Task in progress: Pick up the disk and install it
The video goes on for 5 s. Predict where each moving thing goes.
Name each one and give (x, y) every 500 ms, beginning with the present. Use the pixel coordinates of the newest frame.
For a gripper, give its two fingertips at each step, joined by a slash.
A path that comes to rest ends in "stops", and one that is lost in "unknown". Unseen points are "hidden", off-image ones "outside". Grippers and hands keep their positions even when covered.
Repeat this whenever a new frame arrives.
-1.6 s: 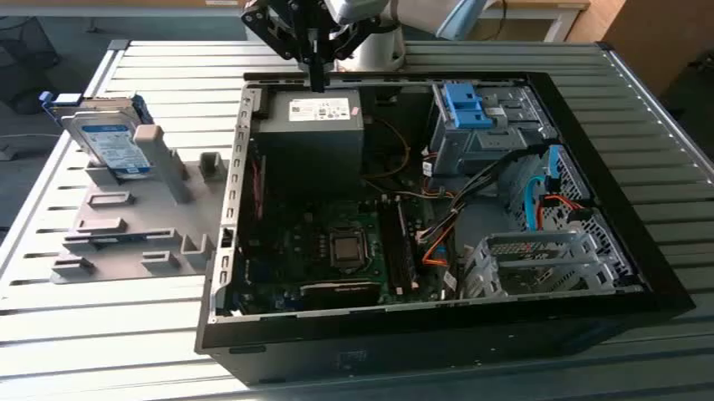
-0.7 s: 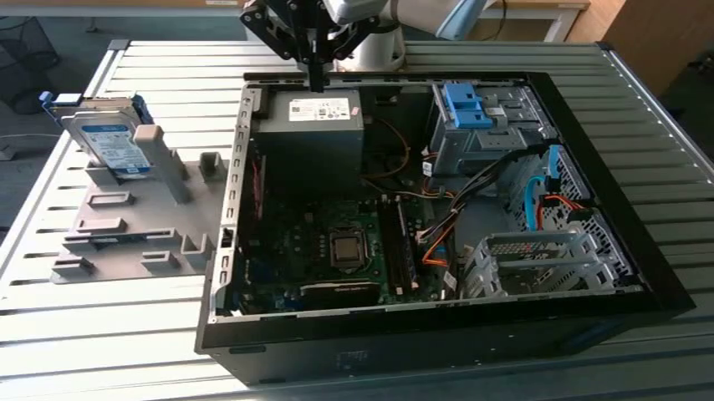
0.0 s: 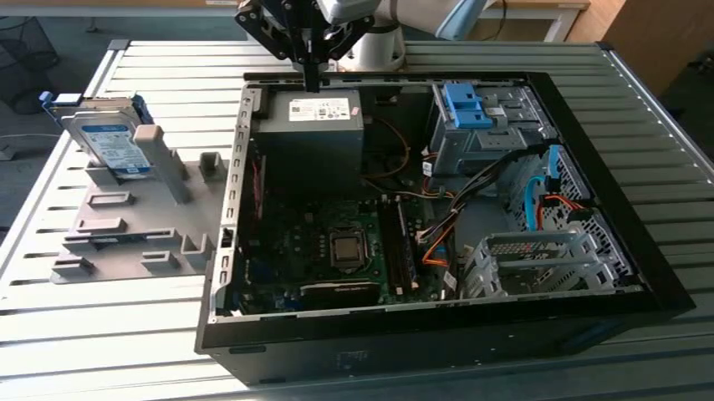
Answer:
black robot gripper: (309, 90)/(316, 90) (303, 90)/(310, 90) (299, 90)/(305, 90) (295, 90)/(302, 90) (292, 91)/(299, 91) (289, 91)/(295, 91) (286, 91)/(292, 91) (283, 91)/(290, 91) stops

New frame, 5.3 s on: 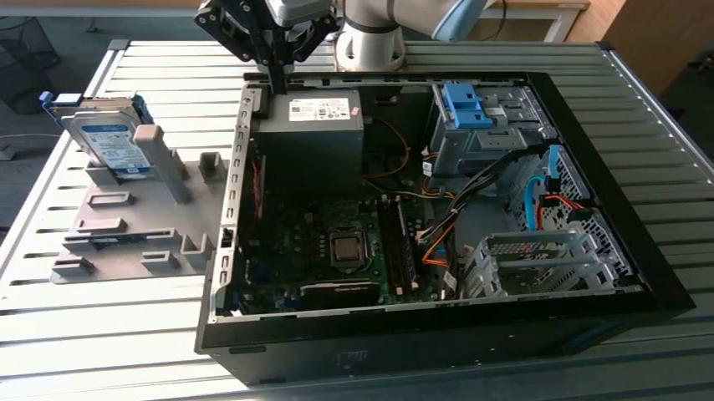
black robot gripper: (276, 91)/(282, 91) (274, 92)/(281, 92) (272, 92)/(279, 92) (271, 92)/(278, 92) (269, 92)/(276, 92) (267, 92)/(274, 92) (265, 92)/(272, 92) (263, 92)/(270, 92) (261, 92)/(268, 92) stops

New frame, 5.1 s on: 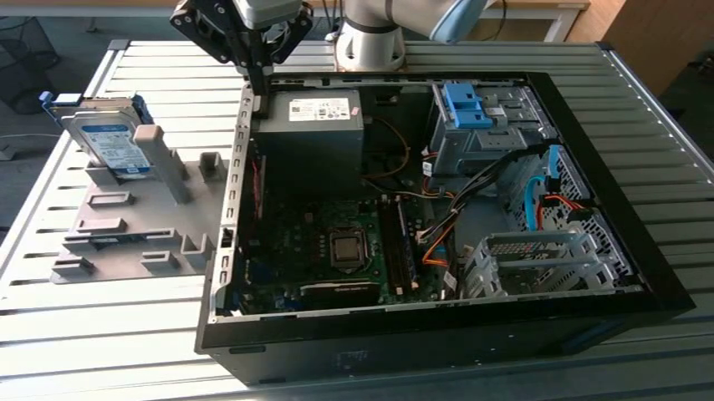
black robot gripper: (257, 94)/(263, 94) (255, 94)/(261, 94) (253, 94)/(259, 94) (251, 94)/(258, 94) (250, 94)/(256, 94) (248, 95)/(255, 95) (246, 95)/(253, 95) (244, 95)/(250, 95) (242, 95)/(248, 95) stops

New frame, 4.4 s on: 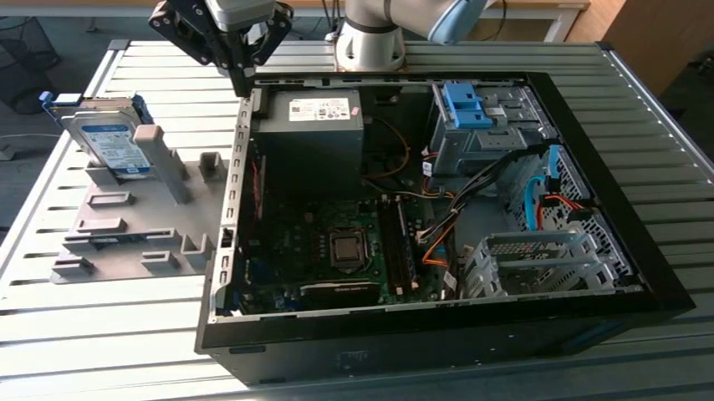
black robot gripper: (240, 95)/(247, 95) (237, 95)/(244, 95) (234, 95)/(241, 95) (231, 96)/(238, 96) (229, 96)/(235, 96) (226, 96)/(233, 96) (224, 96)/(231, 96) stops

